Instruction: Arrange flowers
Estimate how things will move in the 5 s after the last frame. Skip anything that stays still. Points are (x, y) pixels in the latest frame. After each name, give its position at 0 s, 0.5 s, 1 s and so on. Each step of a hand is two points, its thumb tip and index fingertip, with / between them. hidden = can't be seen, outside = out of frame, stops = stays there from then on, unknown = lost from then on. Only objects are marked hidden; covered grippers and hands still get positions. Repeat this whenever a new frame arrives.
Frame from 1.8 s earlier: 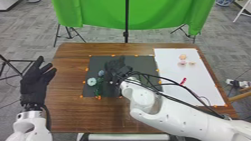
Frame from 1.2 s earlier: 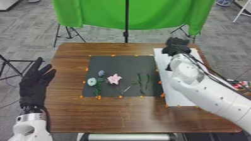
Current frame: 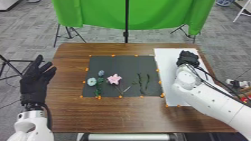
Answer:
right hand: (178, 63)/(182, 59) (164, 60)/(166, 54) (135, 76)/(136, 69) (125, 80)/(126, 73) (129, 72)/(132, 65) (136, 63)/(141, 54) (144, 54)/(150, 44) (158, 55)/(164, 47) (174, 59)/(179, 53) (190, 63)/(195, 59) (171, 65)/(175, 60)

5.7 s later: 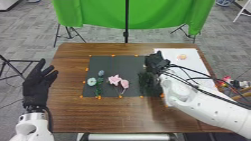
peach flower head: (183, 57) (183, 57) (183, 57) (183, 57) (183, 57) (181, 59) (180, 61) hidden hidden hidden (154, 83)
right hand: (146, 67)/(147, 61) (145, 69)/(146, 63) (144, 71)/(144, 64) (157, 65)/(158, 55) (182, 51)/(187, 42) (180, 56)/(184, 49) (178, 61)/(181, 56) (170, 68)/(174, 63) (161, 75)/(164, 70) (151, 83)/(155, 77) (157, 64)/(154, 53)

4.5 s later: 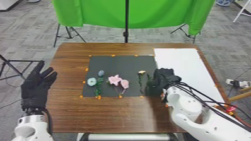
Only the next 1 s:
left hand: (56, 73)/(42, 62) (59, 74)/(45, 63) (63, 76)/(51, 64)
right hand: (151, 83)/(155, 77) (157, 64)/(154, 53) (159, 61)/(163, 46)

